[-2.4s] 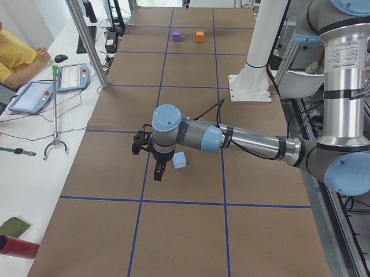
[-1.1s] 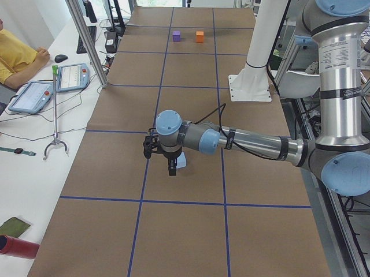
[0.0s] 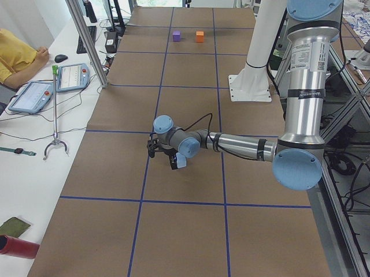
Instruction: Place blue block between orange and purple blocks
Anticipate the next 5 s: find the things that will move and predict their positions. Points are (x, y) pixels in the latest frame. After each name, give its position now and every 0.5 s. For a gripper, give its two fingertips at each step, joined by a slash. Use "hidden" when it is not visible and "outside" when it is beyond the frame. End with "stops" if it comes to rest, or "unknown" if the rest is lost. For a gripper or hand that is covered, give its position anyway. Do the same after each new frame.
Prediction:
light blue block: (179, 160) (179, 160) (179, 156) (177, 127) (177, 95) (180, 79) (182, 73) stops
robot's left gripper: (175, 168)/(174, 153) (178, 166)/(176, 152) (180, 166)/(179, 154) (174, 134)/(173, 126) (180, 92)/(181, 86) (180, 79)/(181, 74) (183, 77)/(184, 72) (183, 77)/(184, 71) (174, 70)/(175, 62) (164, 92)/(168, 82) (163, 102)/(167, 91)
robot's right gripper: (188, 9)/(186, 6) (187, 9)/(186, 6) (187, 9)/(186, 6) (187, 9)/(186, 6) (187, 10)/(186, 7) (188, 12)/(187, 9) (188, 13)/(187, 10) (186, 14)/(185, 11) (176, 26)/(176, 22) (176, 54)/(176, 49) (177, 68)/(176, 62)

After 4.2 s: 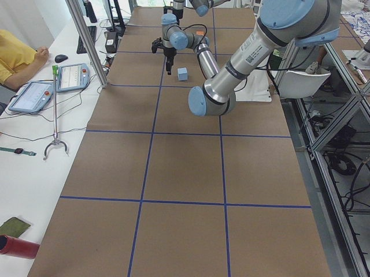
light blue block: (183, 74) (183, 74) (183, 74) (183, 74) (183, 74) (182, 69) (183, 42) (188, 36) (190, 33) stops
robot's left gripper: (170, 75)/(172, 66) (163, 99)/(167, 88) (163, 102)/(167, 91) (164, 102)/(167, 92) (164, 103)/(167, 92) (164, 102)/(167, 91) (164, 102)/(167, 91) (164, 101)/(167, 90) (164, 101)/(167, 90) (159, 112)/(164, 100) (154, 133)/(162, 121)
robot's right gripper: (175, 36)/(175, 32) (177, 62)/(177, 57) (177, 70)/(177, 64) (180, 74)/(178, 68) (180, 78)/(179, 72) (179, 73)/(178, 69) (181, 45)/(181, 42) (186, 35)/(187, 32) (188, 36)/(189, 33) stops

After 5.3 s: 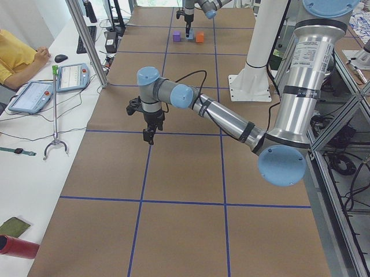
robot's left gripper: (151, 145)/(160, 132) (150, 152)/(159, 139) (150, 154)/(160, 140) (149, 156)/(158, 141) (148, 165)/(158, 149) (147, 188)/(157, 169) (147, 191)/(156, 172) (147, 195)/(155, 175) (148, 197)/(156, 177) (150, 190)/(158, 170) (150, 189)/(158, 169)
robot's right gripper: (187, 38)/(188, 35) (186, 39)/(187, 36) (186, 40)/(187, 35) (186, 37)/(187, 32) (186, 21)/(187, 18) (185, 9)/(185, 5) (182, 4)/outside stops

